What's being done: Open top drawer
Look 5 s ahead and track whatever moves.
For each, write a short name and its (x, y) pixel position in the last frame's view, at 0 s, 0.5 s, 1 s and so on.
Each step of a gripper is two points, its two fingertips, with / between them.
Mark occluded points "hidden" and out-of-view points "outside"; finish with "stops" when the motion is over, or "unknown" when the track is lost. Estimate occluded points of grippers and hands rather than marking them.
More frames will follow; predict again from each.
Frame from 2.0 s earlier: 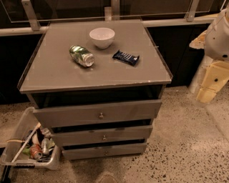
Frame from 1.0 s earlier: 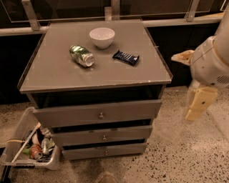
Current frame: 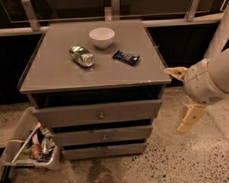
robot gripper: (164, 71)/(180, 132) (159, 79)/(172, 136) (153, 87)/(165, 141) (149, 92)/(158, 143) (146, 91)/(151, 138) (145, 90)/(147, 134) (141, 89)/(142, 131) (138, 89)/(139, 129) (139, 90)/(140, 128) (137, 92)/(138, 125) (136, 96)/(135, 116)

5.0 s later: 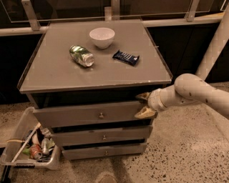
gray top drawer: (98, 107) (97, 108) (97, 111) stops
robot gripper: (136, 96)/(135, 116) (136, 99)/(135, 111) (136, 103)/(136, 114) (137, 103)/(137, 114) (137, 102)/(138, 120) (138, 99)/(139, 127) (136, 102)/(136, 123) (139, 109)/(139, 121) (144, 122)/(145, 125) (144, 121)/(144, 124) (143, 119)/(144, 123)

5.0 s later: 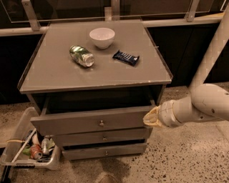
gray top drawer: (97, 112) (97, 112) (97, 112) (97, 112) (97, 112) (97, 112) (97, 112) (97, 113) (97, 116) (97, 118) (97, 118)
robot gripper: (143, 119)/(144, 123) (144, 114)/(145, 126) (146, 96)/(146, 137) (146, 95)/(147, 139) (141, 96)/(143, 139) (136, 98)/(138, 138) (132, 101)/(134, 134) (132, 106)/(132, 125) (132, 112)/(133, 125) (133, 117)/(134, 128) (133, 117)/(133, 128)

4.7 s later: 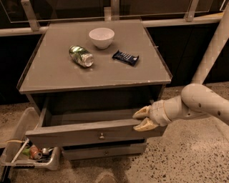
gray top drawer: (97, 118) (97, 118) (97, 118) (97, 120) (97, 122) (97, 125) (97, 126) (97, 126) (97, 127) (97, 129) (97, 131)
robot gripper: (133, 117)/(134, 128) (132, 117)/(133, 128) (134, 114)/(134, 137) (135, 119)/(135, 135) (135, 124)/(135, 137) (136, 129)/(136, 143) (137, 131)/(137, 145) (137, 132)/(137, 145) (136, 132)/(136, 148) (135, 135)/(135, 152) (136, 139)/(136, 155)

